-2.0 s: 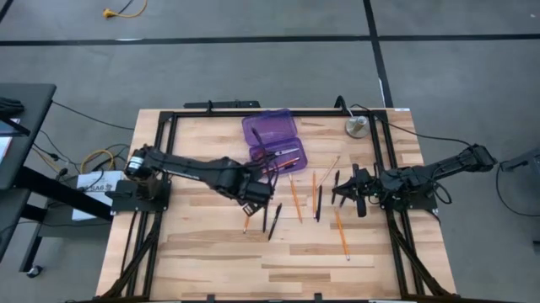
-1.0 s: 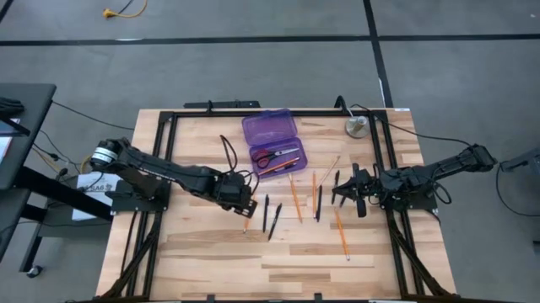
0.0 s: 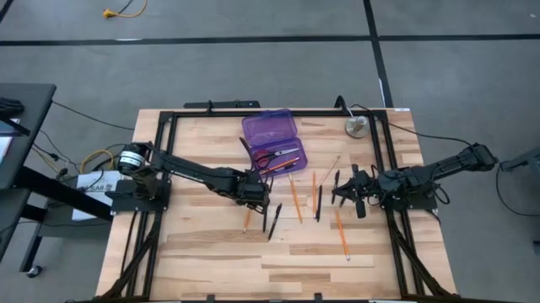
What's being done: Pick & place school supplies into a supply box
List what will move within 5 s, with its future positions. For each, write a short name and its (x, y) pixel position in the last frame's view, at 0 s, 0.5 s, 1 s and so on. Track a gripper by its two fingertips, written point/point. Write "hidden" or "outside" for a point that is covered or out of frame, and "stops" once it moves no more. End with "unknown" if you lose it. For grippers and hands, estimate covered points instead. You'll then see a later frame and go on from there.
orange pencil: (250, 211) (250, 211) (250, 211) (250, 211) (250, 211) (250, 211) (249, 211) (248, 210) (249, 206) (252, 198) (259, 186)
robot's left gripper: (248, 198)/(254, 201) (250, 201)/(255, 204) (249, 201)/(254, 204) (247, 206)/(251, 209) (246, 205)/(250, 207) (245, 204)/(250, 207) (245, 204)/(250, 207) (247, 204)/(248, 205) (247, 205)/(248, 205) (252, 197)/(253, 197) (266, 168)/(266, 168)

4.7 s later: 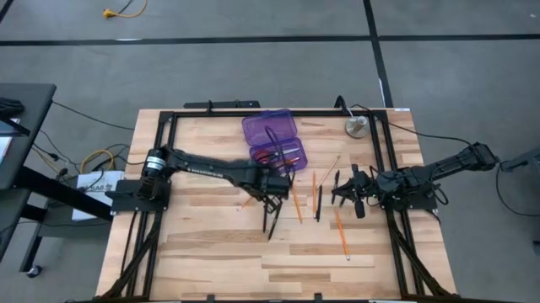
orange pencil: (254, 195) (262, 180) (270, 165) (274, 157) stops
robot's left gripper: (260, 189)/(260, 189) (271, 155)/(271, 155) (279, 153)/(280, 153) (280, 153)/(280, 154) (278, 152)/(281, 157) (279, 145)/(283, 151) (277, 163)/(279, 172) (263, 193)/(264, 201) (244, 181)/(244, 189) (244, 183)/(241, 192) (241, 174)/(238, 182)
robot's right gripper: (332, 192)/(332, 192) (332, 192)/(332, 192) (332, 192)/(332, 192) (332, 192)/(332, 192) (332, 192)/(332, 192) (332, 193)/(332, 193) (332, 196)/(332, 196) (332, 195)/(332, 195) (331, 198)/(331, 198) (326, 224)/(330, 222) (337, 224)/(343, 222)

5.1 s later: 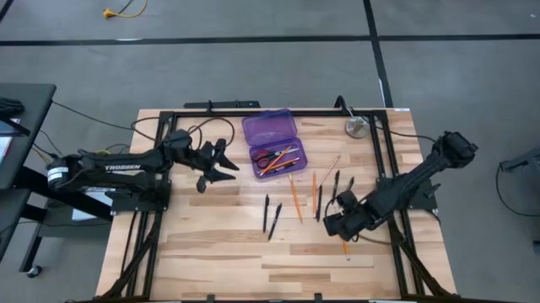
orange pencil: (342, 235) (342, 235) (342, 235) (341, 235) (339, 235) (338, 235) (332, 231) (321, 213) (314, 203) (313, 204) (317, 196)
robot's left gripper: (239, 171)/(236, 178) (236, 180)/(232, 187) (235, 186)/(231, 193) stops
robot's right gripper: (337, 224)/(342, 221) (330, 230)/(336, 228) (334, 231)/(340, 229) (341, 233)/(346, 231) (340, 233)/(343, 232) (340, 233)/(340, 233) (329, 224)/(329, 224) (312, 172)/(312, 172) (310, 183)/(311, 183) (300, 202)/(303, 195) (304, 205)/(307, 199)

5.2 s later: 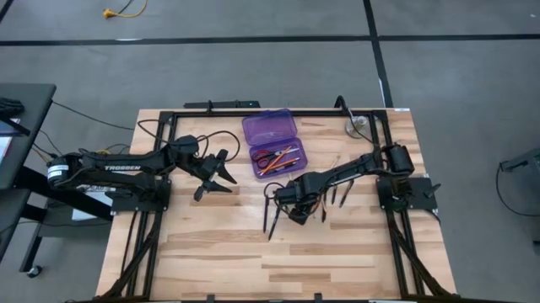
robot's right gripper: (306, 206)/(309, 200) (303, 202)/(306, 196) (314, 184)/(320, 179) (319, 175)/(325, 171) (331, 172)/(336, 168) (321, 170)/(327, 168) stops

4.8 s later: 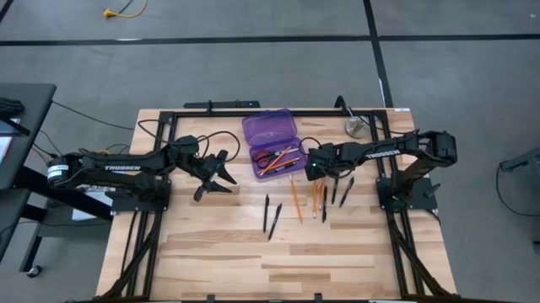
orange pencil: (321, 188) (321, 188) (321, 188) (321, 188) (322, 187) (322, 187) (322, 187) (326, 188) (330, 189) (327, 181) (321, 169)
black pen: (325, 205) (325, 205) (325, 205) (325, 205) (325, 205) (325, 205) (325, 205) (333, 204) (339, 203) stops
robot's right gripper: (320, 171)/(326, 169) (321, 170)/(327, 168) (321, 170)/(327, 168) (321, 171)/(327, 169) (321, 169)/(327, 168) (320, 170)/(326, 169) (320, 170)/(325, 168) (321, 170)/(323, 169) (321, 171)/(322, 171) (315, 173)/(316, 173) (307, 152)/(308, 152)

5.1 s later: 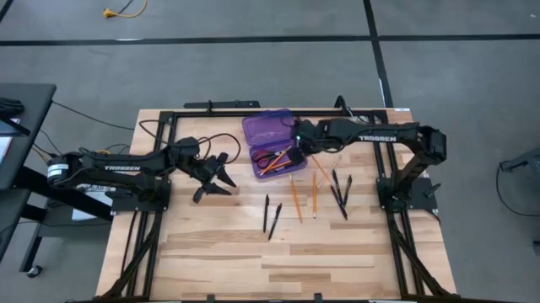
orange pencil: (320, 167) (301, 147) (283, 148) (280, 158) stops
robot's right gripper: (303, 147)/(303, 147) (280, 136)/(280, 135) (262, 144)/(262, 144) (262, 152)/(263, 150) (268, 146)/(270, 140) (304, 147)/(308, 141) (331, 172)/(335, 168) (347, 183)/(353, 182) (347, 185)/(353, 185) stops

